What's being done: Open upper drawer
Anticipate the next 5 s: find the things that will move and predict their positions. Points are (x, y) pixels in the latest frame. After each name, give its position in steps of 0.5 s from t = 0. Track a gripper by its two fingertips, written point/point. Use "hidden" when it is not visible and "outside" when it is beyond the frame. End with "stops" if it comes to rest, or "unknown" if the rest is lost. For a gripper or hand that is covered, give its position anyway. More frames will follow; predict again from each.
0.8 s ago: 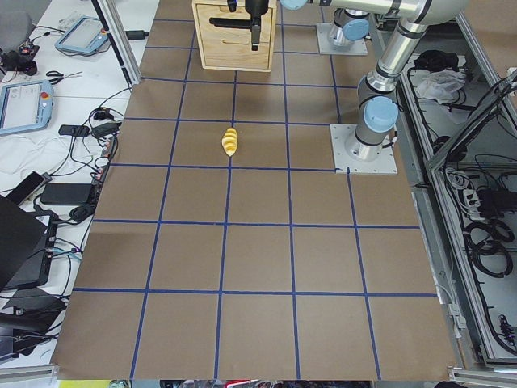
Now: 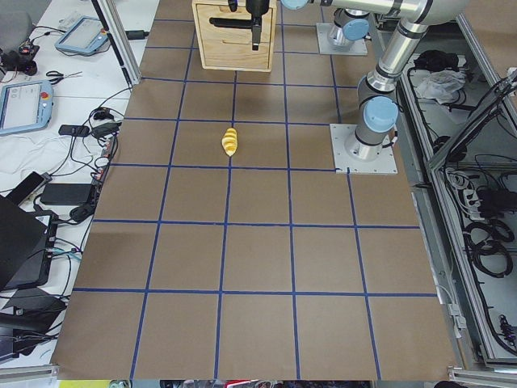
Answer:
wooden drawer with black handle: (233, 21) (233, 21) (233, 21) (233, 21) (233, 21) (233, 23) (233, 25) (233, 27) (233, 30) stops
robot gripper: (255, 50)/(255, 47) (254, 52)/(254, 48) (250, 51)/(250, 48) (243, 48)/(242, 45) (236, 45)/(235, 42) (232, 46)/(230, 44) (230, 51)/(228, 48) (228, 55)/(226, 52) (228, 58)/(226, 55) (228, 61)/(226, 58) (228, 62)/(226, 59)

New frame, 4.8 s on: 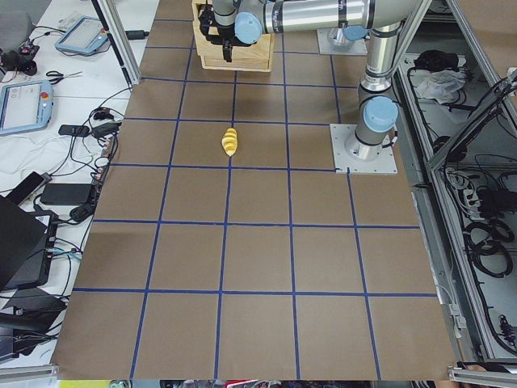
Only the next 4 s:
wooden drawer with black handle: (233, 33) (233, 33) (232, 35) (232, 39) (232, 42) (231, 45) stops
robot gripper: (229, 62)/(226, 59) (228, 63)/(225, 60) (227, 65)/(224, 62) (226, 71)/(223, 67) (227, 72)/(224, 69) (231, 69)/(229, 66) (235, 66)/(234, 63) (239, 63)/(239, 60) (242, 61)/(242, 57)

